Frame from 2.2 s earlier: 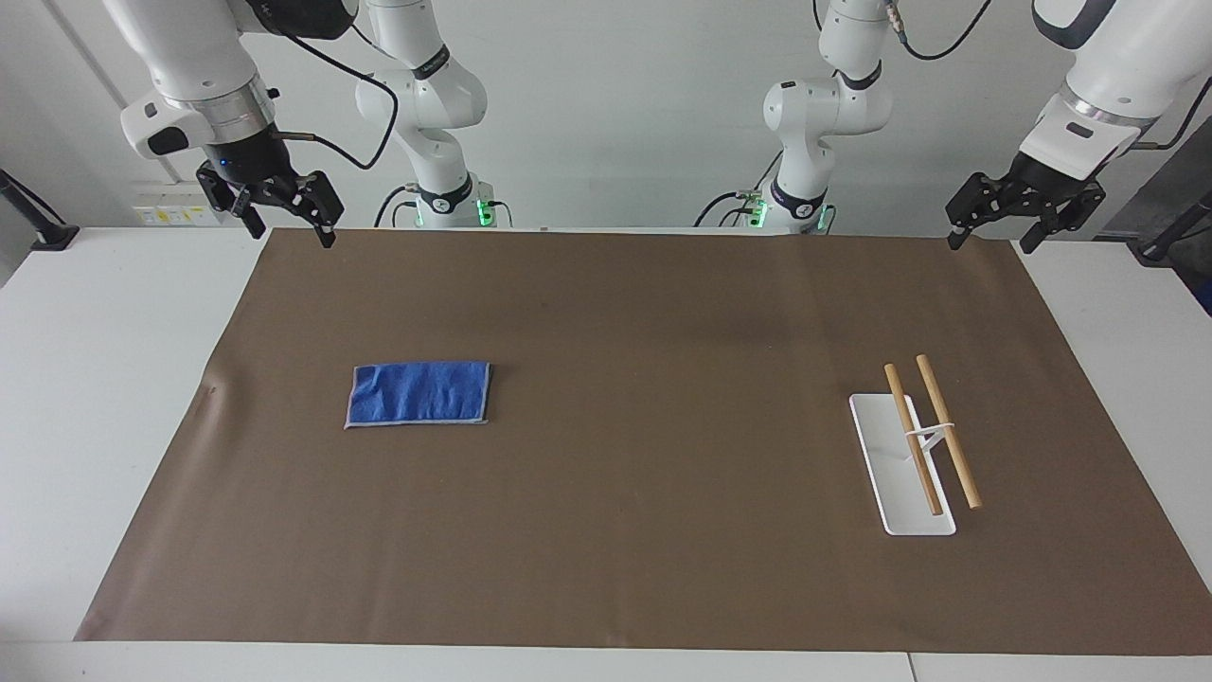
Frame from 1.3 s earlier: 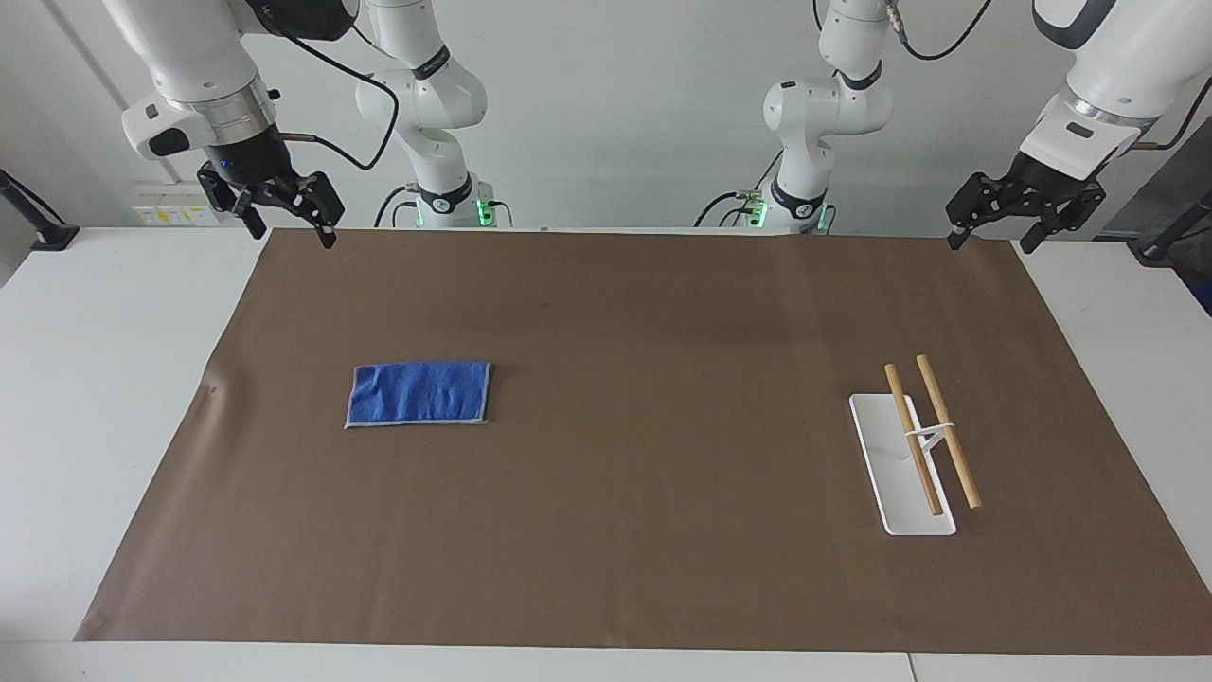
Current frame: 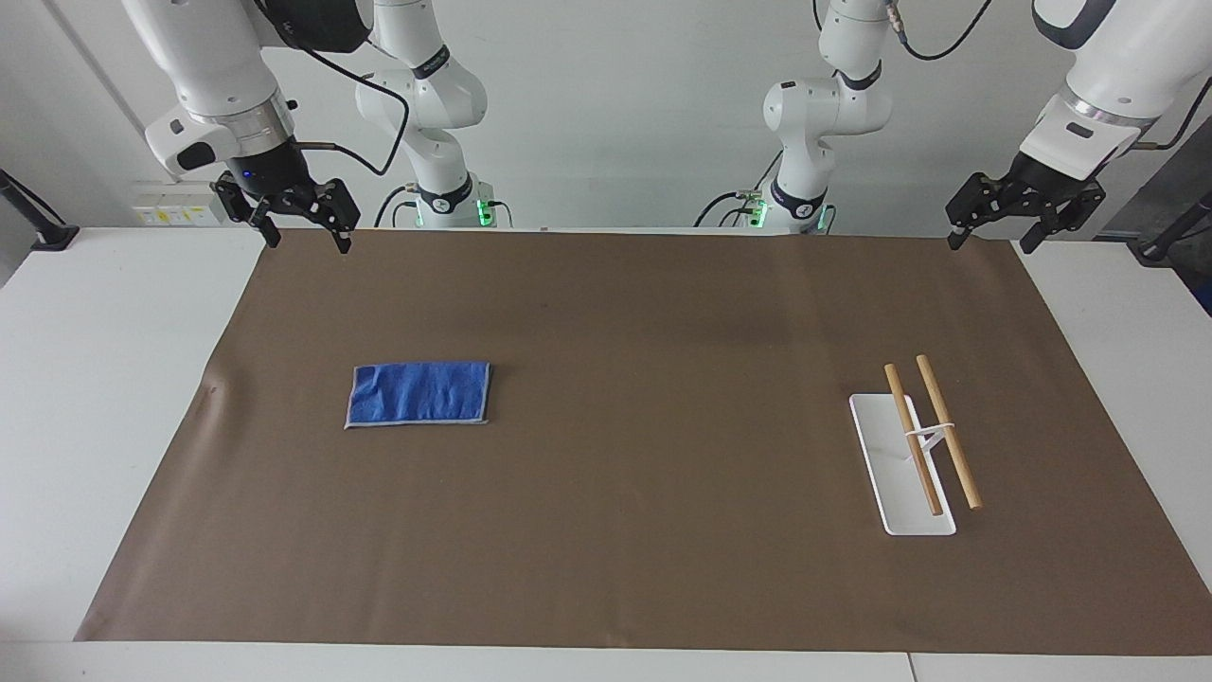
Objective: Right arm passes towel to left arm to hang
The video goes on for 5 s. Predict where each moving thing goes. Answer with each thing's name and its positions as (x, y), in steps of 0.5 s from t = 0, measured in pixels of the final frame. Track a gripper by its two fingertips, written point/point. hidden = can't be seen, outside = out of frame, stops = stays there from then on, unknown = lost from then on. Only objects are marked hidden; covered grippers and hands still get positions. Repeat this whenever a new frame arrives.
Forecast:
blue towel: (419, 394) (419, 394) (419, 394) (419, 394) (419, 394) (425, 401) (437, 406) (469, 395) (600, 335) (667, 303) (702, 281)
robot's left gripper: (955, 243)/(1023, 246) (955, 243)/(1023, 246) (955, 243)/(1023, 246) (955, 243)/(1023, 246) (955, 243)/(1023, 246) (955, 243)/(1023, 246) (955, 243)/(1023, 246) (955, 244)/(1022, 246) (943, 243)/(1009, 248) (880, 246)/(923, 246) (824, 255)/(844, 236)
robot's right gripper: (276, 242)/(342, 248) (318, 316)/(380, 318) (377, 390)/(432, 387) (390, 405)/(441, 401) (388, 402)/(438, 398) (412, 404)/(421, 403) (434, 393)/(436, 393) (524, 360)/(526, 360) (630, 310)/(631, 310) (689, 267)/(690, 266) (700, 265)/(701, 264)

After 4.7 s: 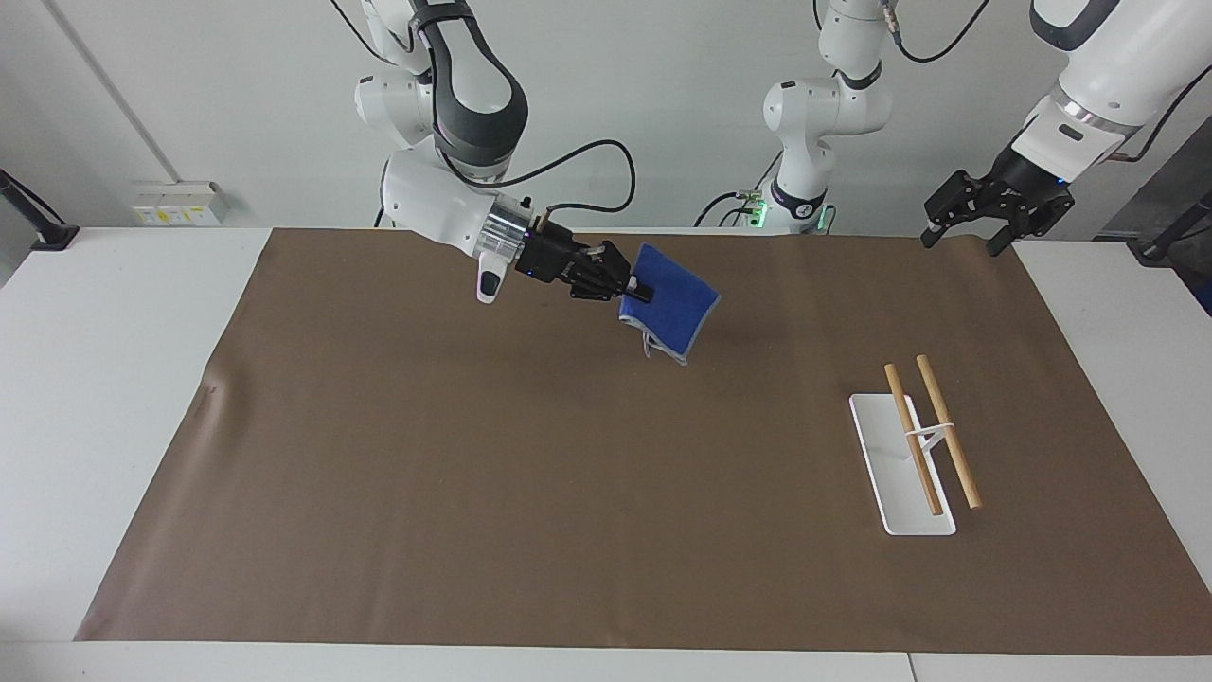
blue towel: (670, 301) (718, 271) (722, 269) (723, 269) (723, 269) (720, 269) (720, 269) (768, 309) (787, 316) (828, 347) (900, 408)
robot's left gripper: (860, 246)/(895, 239) (808, 262)/(822, 238) (776, 280)/(773, 251) (757, 291)/(752, 262) (756, 292)/(752, 274) (749, 285)/(749, 284) (765, 288)/(764, 286) (798, 296)/(798, 295) (856, 321)/(854, 319) (901, 367)/(899, 365) (967, 408)/(964, 407)
robot's right gripper: (694, 265)/(695, 264) (703, 264)/(704, 262) (703, 264)/(704, 263) (703, 264)/(704, 263) (703, 264)/(704, 263) (703, 264)/(704, 263) (686, 282)/(695, 273) (619, 330)/(657, 303) (515, 377)/(566, 355) (458, 364)/(519, 358) (353, 306)/(419, 313)

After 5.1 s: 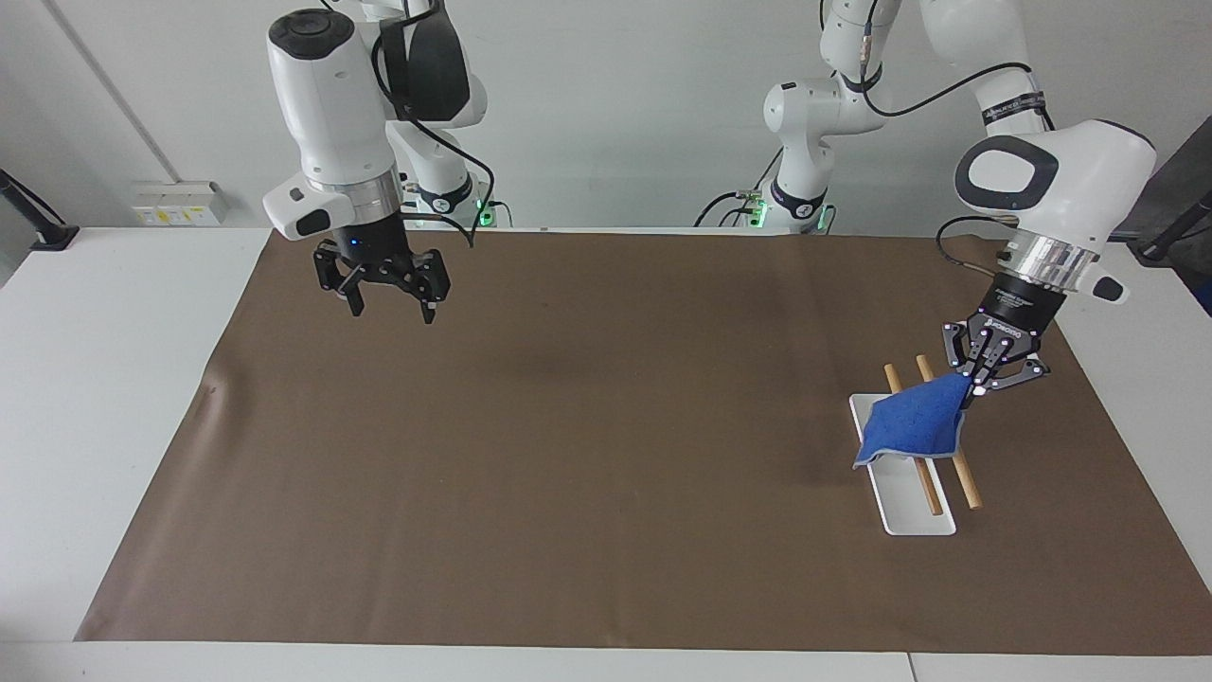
blue towel: (915, 421) (942, 432) (952, 432) (951, 432) (952, 428) (934, 434) (922, 442) stops
robot's left gripper: (977, 411)/(975, 410) (1019, 413)/(1016, 412) (1021, 414)/(1018, 413) (1026, 412)/(1024, 411) (1031, 411)/(1023, 407) (1063, 415)/(998, 389) (1084, 411)/(1014, 381) (1110, 399)/(1042, 365) (1024, 379)/(986, 339) (912, 334)/(902, 294) (938, 299)/(964, 269)
robot's right gripper: (334, 294)/(400, 303) (278, 233)/(343, 243) (290, 228)/(355, 236) (267, 233)/(330, 239) (272, 237)/(336, 242) stops

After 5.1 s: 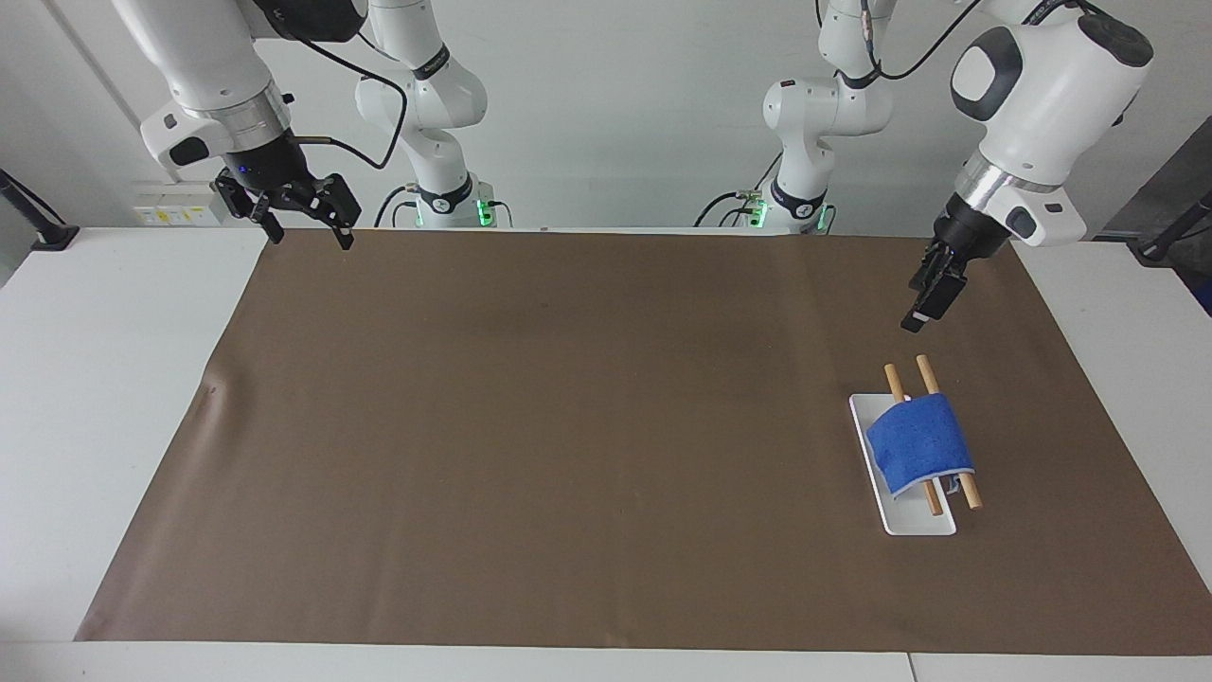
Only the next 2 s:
robot's left gripper: (945, 287)/(978, 261) (996, 244)/(1054, 236) (991, 240)/(1056, 237) (964, 235)/(1030, 234) (963, 233)/(1028, 231)

